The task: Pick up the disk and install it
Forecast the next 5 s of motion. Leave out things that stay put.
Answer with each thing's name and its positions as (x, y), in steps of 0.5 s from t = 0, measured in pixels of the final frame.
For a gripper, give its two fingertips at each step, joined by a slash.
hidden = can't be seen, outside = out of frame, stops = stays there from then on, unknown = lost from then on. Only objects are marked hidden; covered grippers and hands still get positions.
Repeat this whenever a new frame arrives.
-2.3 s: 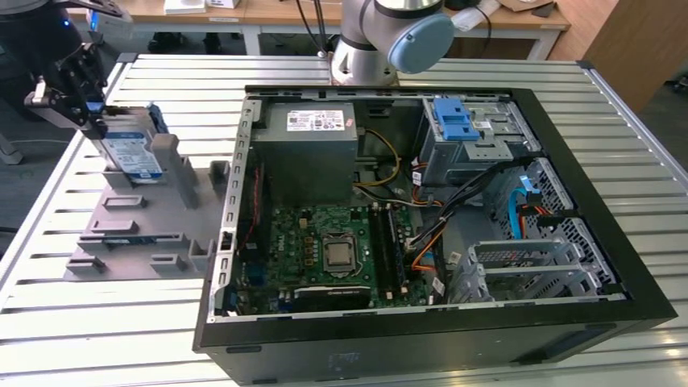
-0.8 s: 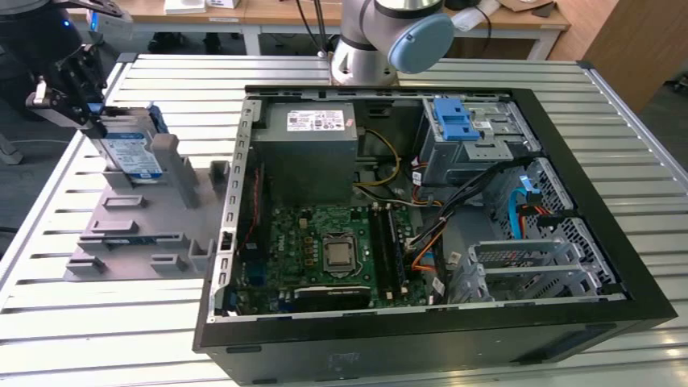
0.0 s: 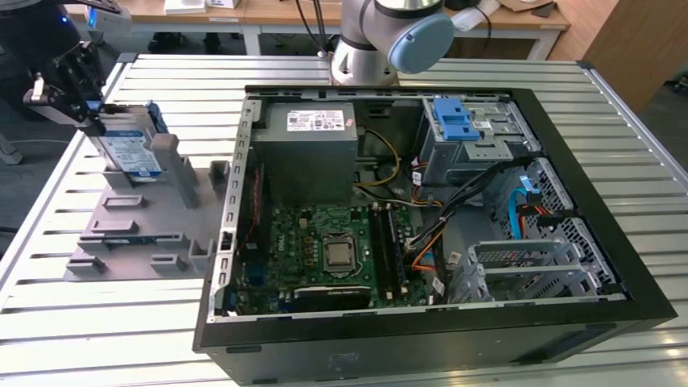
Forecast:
hard disk in blue caddy: (134, 143) (134, 142) (133, 142) (132, 140) (130, 139) (129, 137) (128, 135) (127, 134) stops
gripper: (108, 127)/(101, 140) (106, 125)/(99, 138) (106, 125)/(99, 138) (106, 124)/(99, 136) (104, 122)/(97, 134) (103, 119)/(96, 132) (102, 117)/(94, 130) (101, 116)/(93, 128) (100, 114)/(92, 126) stops

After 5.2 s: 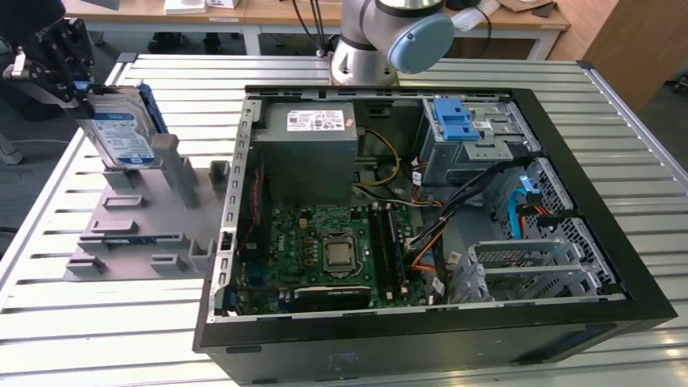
hard disk in blue caddy: (125, 128) (124, 127) (123, 125) (122, 123) (121, 122) (120, 120) (120, 118) (119, 117) (118, 115) stops
gripper: (97, 110)/(89, 122) (96, 108)/(88, 121) (95, 107)/(87, 119) (94, 105)/(86, 117) (93, 103)/(85, 115) (91, 101)/(83, 113) (90, 99)/(82, 112) (89, 97)/(81, 110) (88, 95)/(80, 108) stops

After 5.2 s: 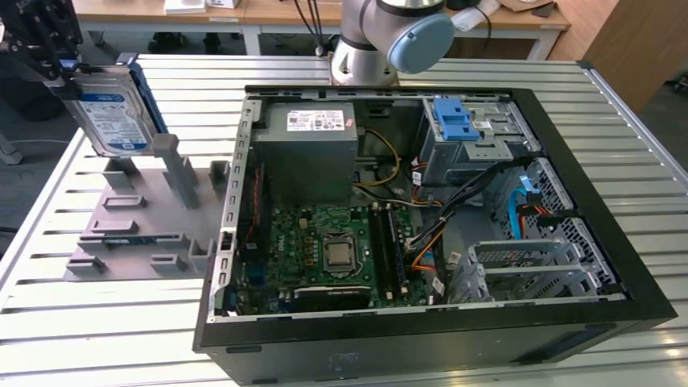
hard disk in blue caddy: (116, 112) (115, 110) (115, 109) (114, 108) (113, 106) (112, 104) (110, 102) (110, 100) (108, 99) stops
gripper: (86, 91)/(77, 104) (85, 90)/(76, 102) (84, 88)/(75, 101) (83, 86)/(74, 99) (82, 85)/(73, 97) (80, 83)/(71, 95) (79, 81)/(70, 93) (78, 79)/(69, 91) (77, 77)/(68, 89) stops

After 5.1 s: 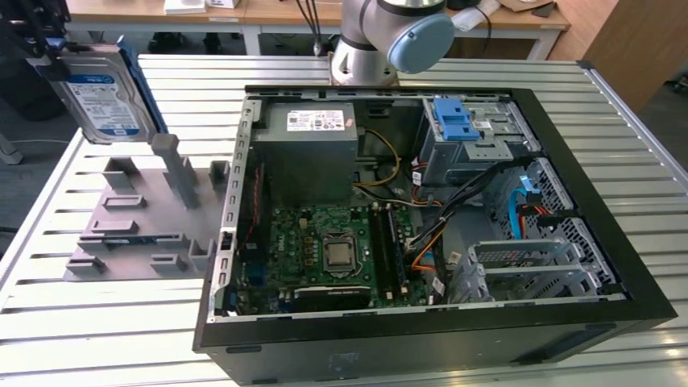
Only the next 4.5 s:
hard disk in blue caddy: (106, 95) (105, 93) (104, 91) (103, 89) (101, 86) (100, 83) (98, 79) (96, 76) (93, 73) (90, 68)
gripper: (74, 73)/(65, 85) (73, 71)/(63, 83) (72, 68)/(62, 81) (70, 66)/(60, 78) (68, 63)/(58, 75) (66, 60)/(56, 72) (64, 56)/(54, 69) (62, 53)/(52, 65) (60, 50)/(49, 62) (58, 46)/(47, 58)

